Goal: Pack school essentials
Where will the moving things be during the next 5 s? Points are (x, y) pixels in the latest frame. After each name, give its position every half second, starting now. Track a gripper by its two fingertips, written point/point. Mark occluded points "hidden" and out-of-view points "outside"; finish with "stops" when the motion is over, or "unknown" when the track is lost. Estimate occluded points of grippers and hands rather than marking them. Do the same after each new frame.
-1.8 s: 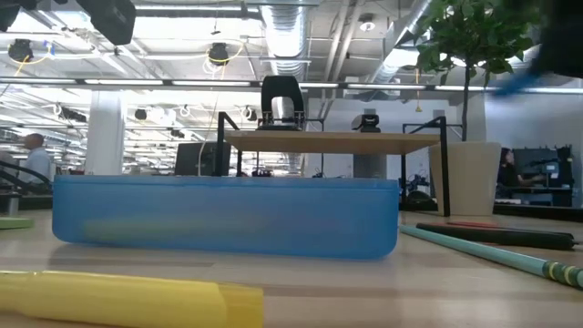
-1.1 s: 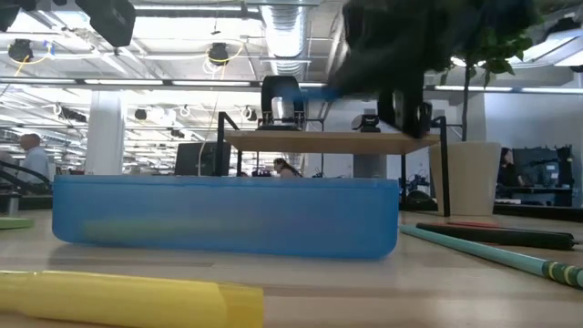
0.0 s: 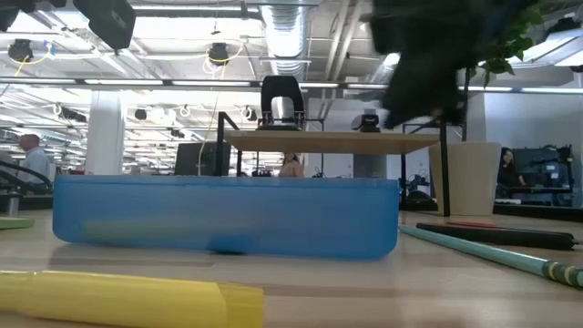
small blue stationery item: (228, 243) (228, 243) (228, 243) (228, 243) (228, 243) (228, 243) (228, 243) (228, 243) (228, 243) (224, 243) (214, 244)
robot's right gripper: (379, 98)/(384, 118) (491, 113)/(494, 135) (499, 152)/(504, 169) (525, 149)/(532, 176) (532, 146)/(549, 181) (562, 203)/(578, 225) (562, 243)/(580, 253) (566, 251)/(577, 252) outside outside outside

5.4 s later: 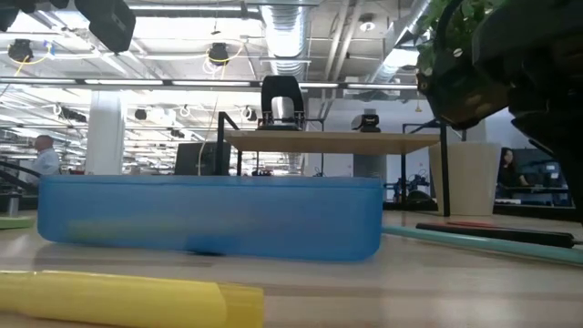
teal pencil: (499, 245) (508, 243) (512, 242) (513, 242) (515, 242) (508, 245) (529, 236) (529, 207) (512, 217) stops
robot's right gripper: outside outside outside outside outside outside outside outside outside outside/(568, 157) (551, 163)/(537, 165)

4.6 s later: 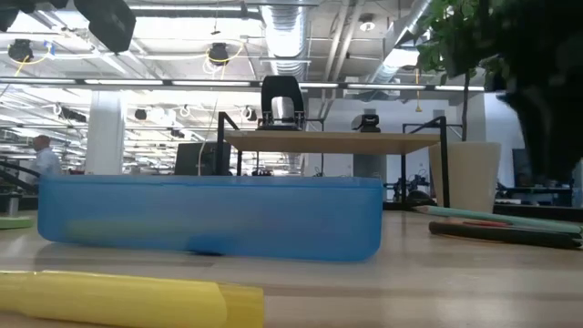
teal pencil: (508, 220) (508, 220) (506, 220) (504, 220) (492, 207) (440, 147) (335, 82) (263, 120) (255, 140) hidden hidden
robot's right gripper: (559, 167)/(541, 162) (557, 164)/(540, 166) (565, 213)/(529, 202) (536, 226)/(512, 220) (530, 234)/(527, 233) (488, 181)/(488, 181) (327, 80)/(327, 80) (263, 140)/(263, 141) (270, 148)/(274, 160) (292, 61)/(293, 93) (417, 116)/(410, 134)

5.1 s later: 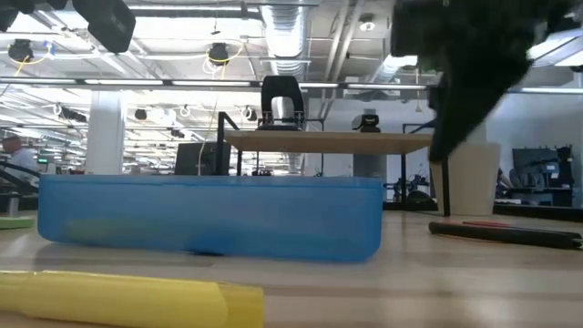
robot's right gripper: (435, 140)/(430, 153) (526, 173)/(524, 180) (543, 206)/(542, 213) (510, 204)/(513, 209) (461, 207)/(473, 211) (492, 254)/(497, 249) (489, 217)/(489, 217) (489, 212)/(489, 212) outside/(576, 211) outside outside

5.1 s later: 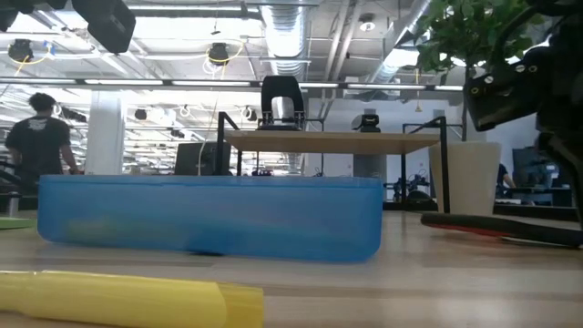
black and red scissors: (536, 232) (521, 224) (503, 179) (424, 129) (346, 79) (293, 91) (258, 143) hidden hidden hidden hidden
yellow highlighter: (96, 298) (96, 298) (96, 298) (96, 298) (96, 298) (96, 298) (96, 298) (96, 298) (96, 298) (96, 298) (120, 289)
robot's right gripper: outside (563, 223)/(562, 223) (522, 159)/(522, 160) (498, 127)/(498, 127) (381, 54)/(381, 54) (255, 62)/(255, 62) (235, 114)/(236, 118) (266, 87)/(275, 126) outside (133, 29)/(164, 99) (155, 266)/(192, 268)

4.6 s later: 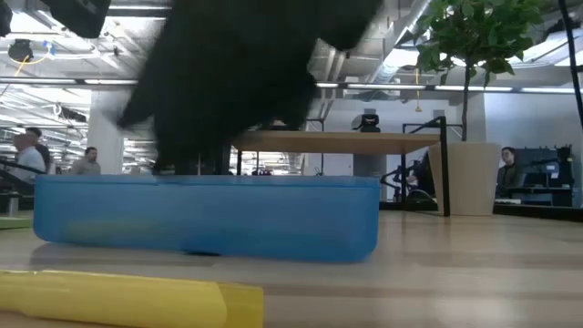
small blue stationery item: (201, 244) (210, 243) (219, 243) stops
yellow highlighter: (96, 298) (127, 287) (158, 276) (103, 297) (87, 302) (87, 302) (87, 302) (93, 308) (120, 272) (164, 164) (215, 76)
robot's left gripper: outside outside outside outside outside outside (136, 178)/(50, 175) (97, 298)/(2, 325) (31, 326)/outside (85, 182)/(85, 182) (157, 100)/(157, 100)
robot's right gripper: (125, 80)/(161, 139) (161, 270)/(198, 270) (296, 310)/(293, 303) (315, 247)/(315, 247) (241, 94)/(244, 125) outside outside outside outside outside outside

